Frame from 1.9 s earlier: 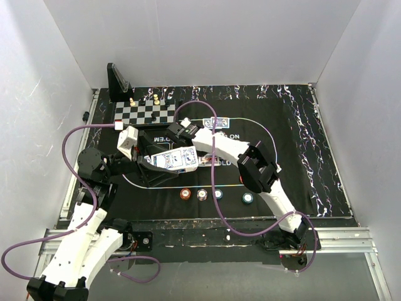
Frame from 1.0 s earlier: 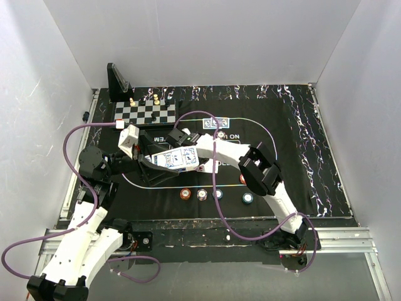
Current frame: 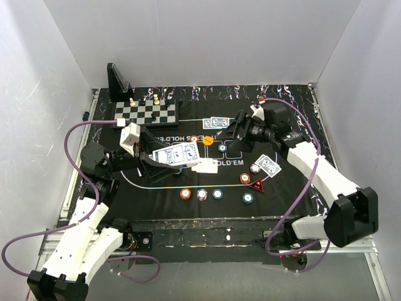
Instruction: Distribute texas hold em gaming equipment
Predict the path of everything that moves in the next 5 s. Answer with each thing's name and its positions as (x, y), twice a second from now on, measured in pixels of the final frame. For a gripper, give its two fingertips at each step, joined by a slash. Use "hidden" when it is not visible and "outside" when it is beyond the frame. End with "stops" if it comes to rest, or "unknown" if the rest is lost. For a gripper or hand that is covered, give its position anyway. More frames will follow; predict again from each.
blue-backed card deck: (178, 155) (178, 153) (178, 150) (179, 148) (179, 147) (187, 155) (186, 163) (187, 163) (185, 162) (180, 157) (179, 156)
blue-backed playing card: (179, 153) (179, 151) (178, 148) (177, 146) (178, 145) (186, 153) (186, 161) (186, 161) (184, 161) (180, 155) (179, 154)
robot's left gripper: (178, 151)/(180, 166) (180, 146)/(182, 161) (180, 145)/(182, 159) (180, 143)/(182, 158) (179, 142)/(182, 157) (169, 126)/(179, 145) (161, 125)/(171, 132) (155, 141)/(167, 155) (159, 150)/(166, 170) (168, 150)/(171, 170) (175, 145)/(178, 165)
robot's right gripper: (217, 137)/(227, 145) (217, 120)/(216, 130) (192, 137)/(193, 145) (183, 142)/(184, 146) (177, 146)/(178, 147) (186, 152)/(187, 153) (187, 160)/(188, 161) (187, 158)/(188, 159) (185, 161)/(186, 162) (180, 153)/(181, 154) (179, 154)/(180, 155)

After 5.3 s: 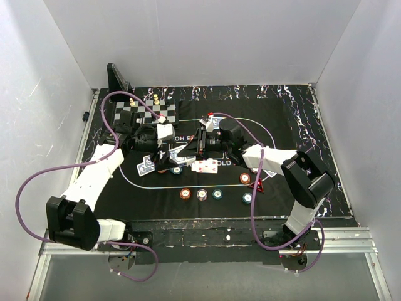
blue-backed playing card: (179, 154) (179, 154) (178, 154) (178, 156) (178, 159) (178, 160) (180, 160) (183, 160) (187, 159) stops
robot's left gripper: (176, 144)/(179, 165) (173, 147)/(176, 168) (174, 150)/(176, 170) (175, 154)/(177, 169) (174, 156)/(176, 171) (174, 157)/(175, 172) (174, 158)/(176, 172) (174, 158)/(176, 172) (176, 157)/(179, 171) stops
robot's right gripper: (178, 154)/(179, 155) (178, 153)/(179, 154) (177, 155)/(177, 155) (176, 156)/(177, 157) (177, 153)/(180, 158) (182, 154)/(185, 160) (183, 160)/(186, 163) (188, 162)/(190, 164) (192, 160)/(194, 163) (196, 158)/(199, 161) (192, 151)/(196, 158)

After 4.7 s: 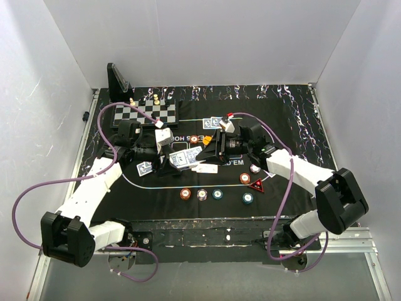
blue-backed playing card: (190, 157) (187, 157) (185, 158) (184, 159) (184, 162) (185, 164) (186, 163) (187, 163) stops
robot's right gripper: (196, 157)/(200, 160) (183, 157)/(187, 164) (181, 161)/(181, 162) (180, 164)/(181, 165) (179, 166)/(179, 167) (180, 163)/(185, 168) (188, 161)/(192, 165) (192, 162)/(194, 164) (197, 159)/(198, 160) (198, 155)/(204, 160) (187, 164)/(194, 169)

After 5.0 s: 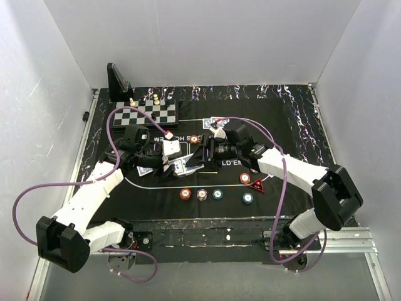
blue-backed playing card: (190, 162) (191, 161) (194, 161) (202, 157) (219, 147) hidden hidden hidden (215, 168) stops
robot's right gripper: (187, 163)/(194, 169) (193, 161)/(197, 163) (197, 161)/(198, 162) (208, 156)/(208, 156) (226, 142)/(226, 142) (228, 146)/(228, 146) (221, 145)/(221, 145) (212, 157)/(212, 157) (207, 167)/(208, 166) (203, 173)/(213, 170) (208, 143)/(222, 145)

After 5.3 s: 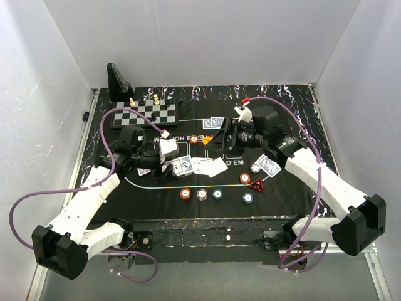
blue-backed playing card: (182, 165) (182, 165) (182, 165) (182, 166) (184, 164) (189, 162) (193, 161) (193, 160) (195, 159) (202, 156) (215, 151)
robot's right gripper: (205, 147)/(216, 150) (185, 162)/(197, 167) (181, 159)/(190, 163) (183, 164)/(191, 168) (187, 164)/(193, 168) (197, 163)/(201, 166) (197, 158)/(203, 162) (194, 161)/(196, 163) (199, 160)/(200, 161) (206, 156)/(206, 156) (221, 147)/(221, 147)

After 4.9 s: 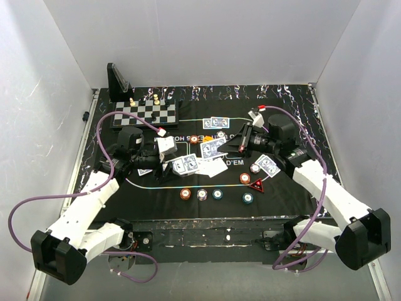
blue-backed playing card: (214, 149) (221, 163) (212, 172) (209, 176) (210, 178) stops
robot's right gripper: (218, 148)/(218, 148) (224, 163)/(224, 163) (215, 169)/(215, 169) (212, 174)/(212, 174) (214, 177)/(215, 178) (216, 175)/(224, 177) (206, 145)/(218, 150) (189, 161)/(199, 164) (188, 163)/(195, 166) (189, 164)/(194, 167) (193, 162)/(196, 164)

